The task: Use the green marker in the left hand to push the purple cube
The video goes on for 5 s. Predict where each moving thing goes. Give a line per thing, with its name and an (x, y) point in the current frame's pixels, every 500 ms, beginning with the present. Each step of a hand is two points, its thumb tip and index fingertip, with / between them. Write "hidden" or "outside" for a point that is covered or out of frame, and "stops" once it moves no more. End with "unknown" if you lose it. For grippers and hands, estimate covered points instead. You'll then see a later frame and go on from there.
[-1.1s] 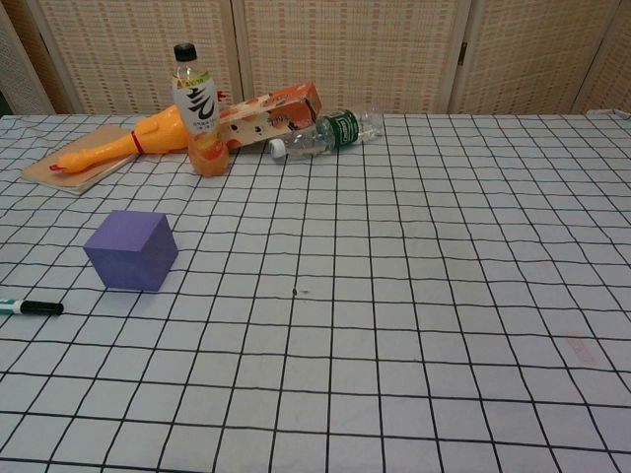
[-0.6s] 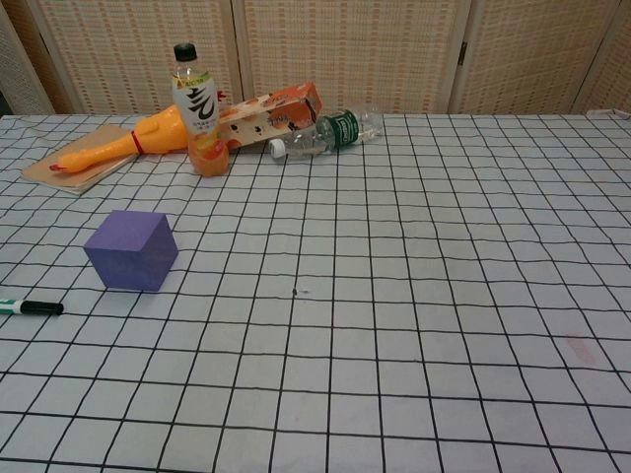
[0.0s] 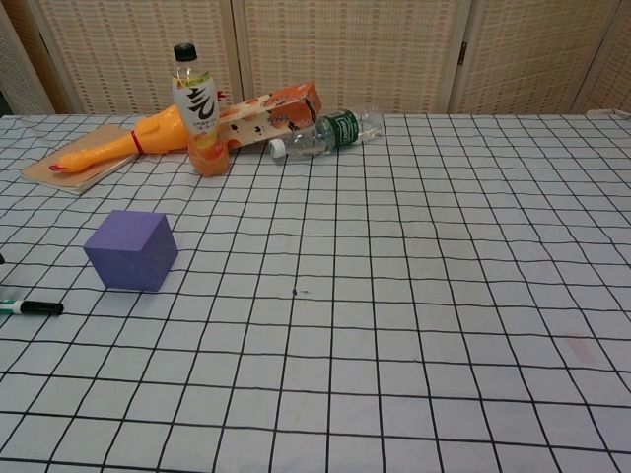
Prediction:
green marker with black cap: (8, 306) (8, 306) (4, 310) (4, 305) (1, 264) (10, 235) (57, 240) (91, 236) (141, 235) (188, 239) (220, 234)
purple cube: (132, 250) (132, 250) (132, 250) (132, 250) (132, 250) (133, 250) (142, 249) (176, 246) (222, 247) (269, 247) (298, 241)
left robot hand: (0, 301)/(2, 262) (0, 315)/(9, 288) (0, 317)/(5, 301) (0, 312)/(0, 297) (0, 271)/(0, 257) (9, 243)/(9, 228) (53, 249)/(49, 233) (88, 245)/(84, 229) (134, 244)/(129, 227) (177, 247)/(173, 229) (208, 241)/(204, 224)

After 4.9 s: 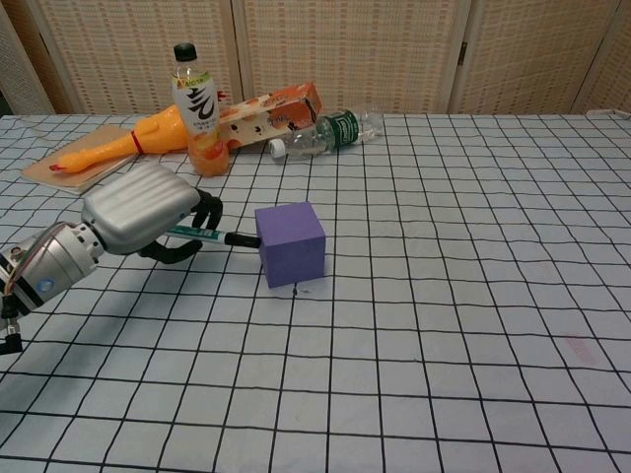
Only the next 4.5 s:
green marker with black cap: (212, 236) (252, 222) (264, 219) (256, 226) (245, 236) (266, 231) (273, 228) (196, 226) (82, 262) (83, 270)
purple cube: (291, 243) (326, 233) (333, 226) (328, 230) (323, 235) (341, 232) (350, 232) stops
left robot hand: (200, 243)/(195, 227) (242, 231)/(237, 214) (257, 229)/(252, 213) (247, 235)/(242, 219) (236, 245)/(230, 229) (256, 240)/(250, 225) (263, 237)/(257, 221) (189, 236)/(183, 219) (73, 271)/(67, 252) (58, 281)/(61, 264)

